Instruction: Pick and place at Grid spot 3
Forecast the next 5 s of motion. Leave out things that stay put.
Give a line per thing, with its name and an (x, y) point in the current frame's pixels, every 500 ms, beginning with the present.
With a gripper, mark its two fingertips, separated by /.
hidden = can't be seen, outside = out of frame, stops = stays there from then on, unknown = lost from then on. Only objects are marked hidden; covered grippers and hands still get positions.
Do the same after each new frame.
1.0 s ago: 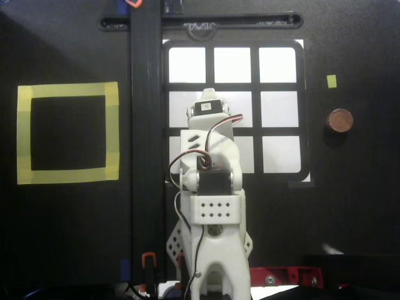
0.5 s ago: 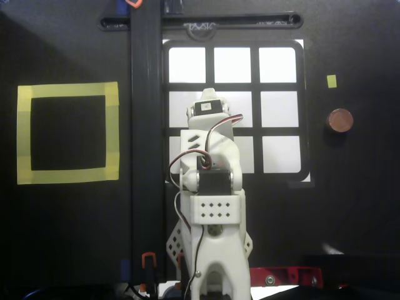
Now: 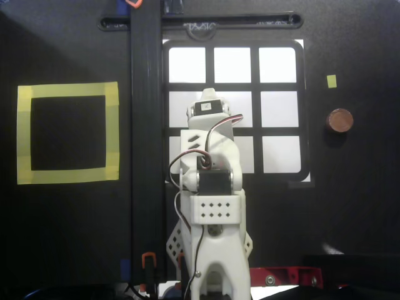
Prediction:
white robot gripper: (209, 89)/(209, 94) (216, 85)/(216, 91) (231, 48)/(235, 51) (255, 53)/(269, 63) (281, 71)/(307, 90) (306, 88)/(345, 116) (311, 102)/(349, 129) (314, 107)/(346, 131) (328, 109)/(346, 127) (324, 89)/(343, 107) (276, 63)/(297, 73)

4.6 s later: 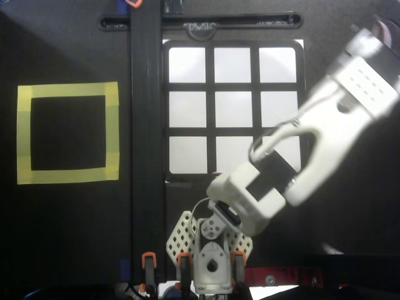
white robot gripper: (324, 86)/(342, 103) (264, 57)/(285, 65) (240, 43)/(262, 48) (268, 52)/(291, 61) (270, 56)/(292, 66) (251, 42)/(292, 61) (239, 23)/(285, 48) (226, 27)/(249, 38) (219, 47)/(226, 50) (218, 66)/(220, 71) (211, 83)/(212, 88)

